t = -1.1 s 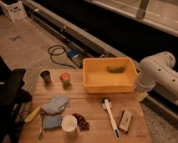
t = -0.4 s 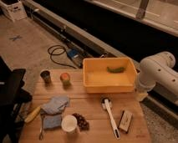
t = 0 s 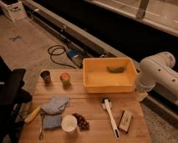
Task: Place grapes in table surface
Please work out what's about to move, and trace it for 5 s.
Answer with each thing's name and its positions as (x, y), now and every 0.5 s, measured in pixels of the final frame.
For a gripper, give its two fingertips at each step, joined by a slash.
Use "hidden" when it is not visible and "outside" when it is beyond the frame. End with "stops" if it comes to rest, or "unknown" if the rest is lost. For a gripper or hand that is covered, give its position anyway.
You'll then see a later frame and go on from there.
robot's right gripper: (138, 102)/(134, 85) (138, 102)/(134, 85) (138, 102)/(133, 85) (136, 102)/(131, 86) (120, 104)/(113, 87) (102, 106)/(93, 91) (99, 109)/(90, 93) (97, 112)/(88, 97) (93, 119)/(84, 104) (87, 125)/(79, 111) (87, 130)/(78, 116)

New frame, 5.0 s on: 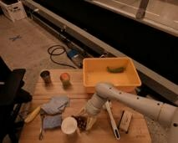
bunch of dark red grapes: (80, 122) (77, 122) (75, 121) (72, 120) (72, 120) (73, 121) (74, 120) (73, 118) (72, 110) (74, 102) (78, 102)
robot's right gripper: (87, 130)/(78, 116) (87, 130)/(78, 117) (83, 128)/(79, 120) (82, 124)/(81, 123) (82, 124)/(81, 123) (82, 125)/(81, 124) (83, 124)/(82, 123) (80, 121)/(80, 120) (77, 111)/(77, 110) (80, 100)/(80, 99) (84, 98)/(84, 97)

